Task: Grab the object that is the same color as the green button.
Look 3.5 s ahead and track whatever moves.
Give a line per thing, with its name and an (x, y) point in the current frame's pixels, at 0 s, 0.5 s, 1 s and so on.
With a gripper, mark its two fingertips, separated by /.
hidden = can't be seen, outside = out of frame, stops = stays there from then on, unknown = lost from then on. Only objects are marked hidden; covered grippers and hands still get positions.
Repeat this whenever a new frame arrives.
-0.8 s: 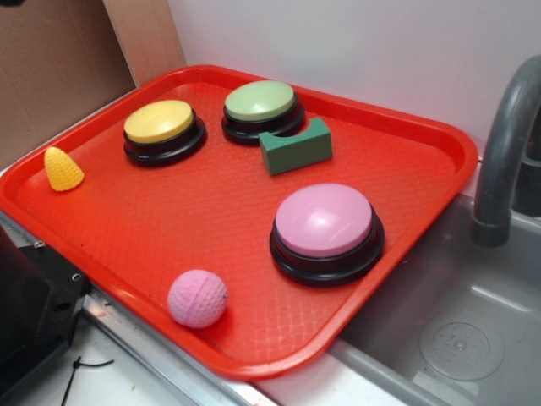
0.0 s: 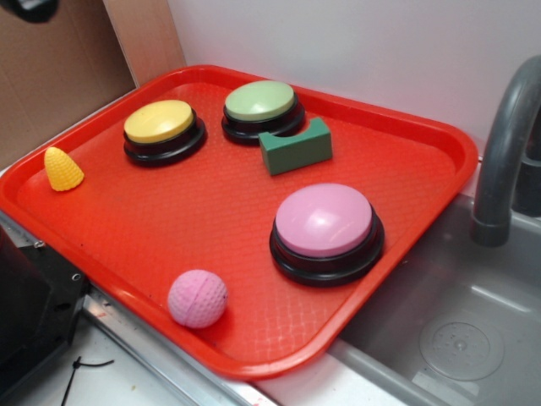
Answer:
green arch block: (296, 148) (296, 148) (296, 148) (296, 148) (293, 149) (296, 152) (292, 150) (249, 98)
robot's right gripper: (27, 2)/(58, 18) (134, 32)/(173, 55) (225, 72)/(264, 98) (270, 118)/(306, 150) (290, 137)/(324, 173) (302, 149)/(334, 184) (300, 159)/(317, 175) (235, 95)/(254, 108)

